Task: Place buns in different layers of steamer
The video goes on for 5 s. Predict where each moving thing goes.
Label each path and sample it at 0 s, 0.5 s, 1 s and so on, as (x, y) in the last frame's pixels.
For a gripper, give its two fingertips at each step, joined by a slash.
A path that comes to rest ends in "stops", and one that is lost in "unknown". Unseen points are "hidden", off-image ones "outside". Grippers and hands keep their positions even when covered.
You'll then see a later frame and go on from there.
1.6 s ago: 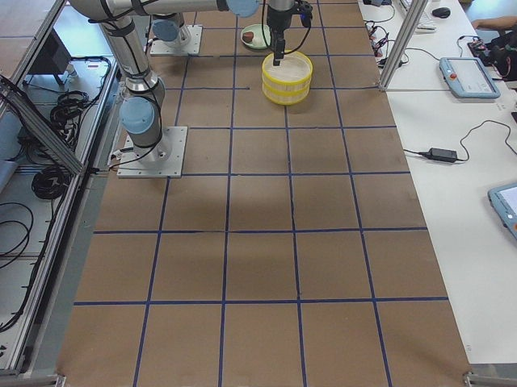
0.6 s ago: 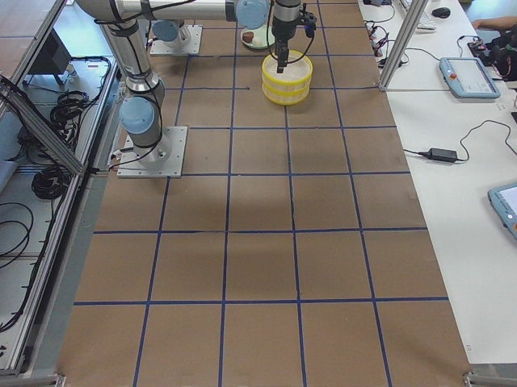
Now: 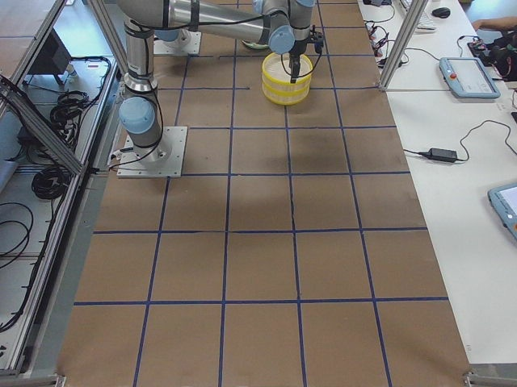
yellow steamer layer: (287, 71) (287, 71) (287, 71) (287, 71) (287, 73) (287, 74) (281, 69) (270, 58) (271, 61) stops
robot's left gripper: (272, 12)/(271, 23) (273, 15)/(271, 27) (269, 20)/(267, 31) (265, 29)/(263, 41) (263, 35)/(261, 44) (263, 38)/(263, 39) (260, 34)/(259, 40) (257, 30)/(255, 42) (256, 31)/(254, 42) (254, 32)/(253, 40) (256, 35)/(256, 36)
robot's right gripper: (291, 69)/(293, 83) (290, 75)/(290, 89) (288, 82)/(288, 90) (287, 86)/(287, 87) (284, 81)/(284, 82) (289, 88)/(289, 89) (289, 87)/(289, 89) (272, 73)/(272, 75) (271, 79)/(271, 81) stops

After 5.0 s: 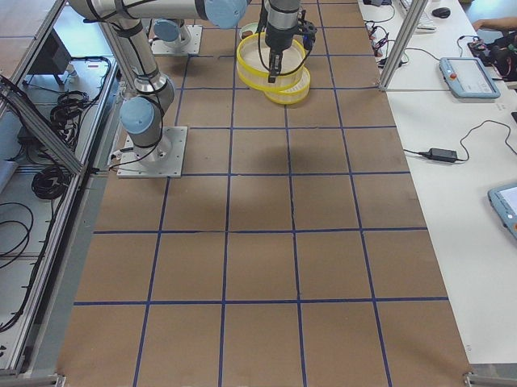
yellow steamer layer: (271, 63) (271, 63) (271, 63) (271, 63) (271, 64) (272, 63) (274, 61) (284, 63) (292, 65) stops
robot's left gripper: (255, 36)/(255, 36) (268, 29)/(268, 29) (278, 20)/(278, 21) (290, 36)/(290, 36) (286, 65)/(287, 66) (284, 60)/(284, 69) (282, 29)/(282, 40) (262, 19)/(260, 30) (253, 22)/(252, 32) (251, 25)/(250, 35) (250, 29)/(249, 37)
robot's right gripper: (271, 80)/(272, 82) (272, 80)/(272, 82) (271, 80)/(271, 82) (271, 81)/(271, 83) (271, 81)/(271, 83) (271, 81)/(271, 83) (273, 79)/(273, 81) (290, 75)/(290, 76) (292, 80)/(292, 81) (289, 82)/(289, 84) (287, 83)/(287, 85)

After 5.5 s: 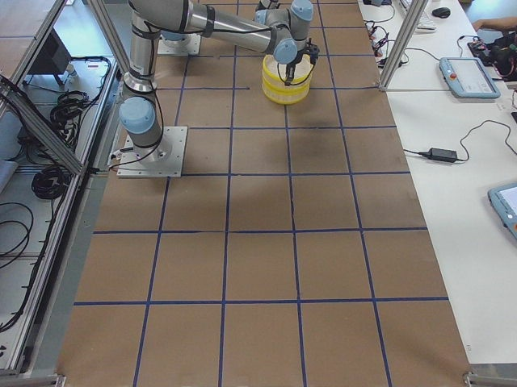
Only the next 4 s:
robot's left gripper: (250, 33)/(250, 36) (268, 19)/(268, 20) (278, 17)/(278, 18) (285, 29)/(286, 30) (291, 47)/(292, 47) (291, 51)/(298, 55) (294, 43)/(298, 49) (288, 13)/(288, 22) outside
robot's right gripper: (287, 84)/(287, 86) (286, 85)/(286, 86) (285, 85)/(285, 89) (291, 76)/(291, 90) (284, 55)/(284, 71) (276, 43)/(277, 59) stops

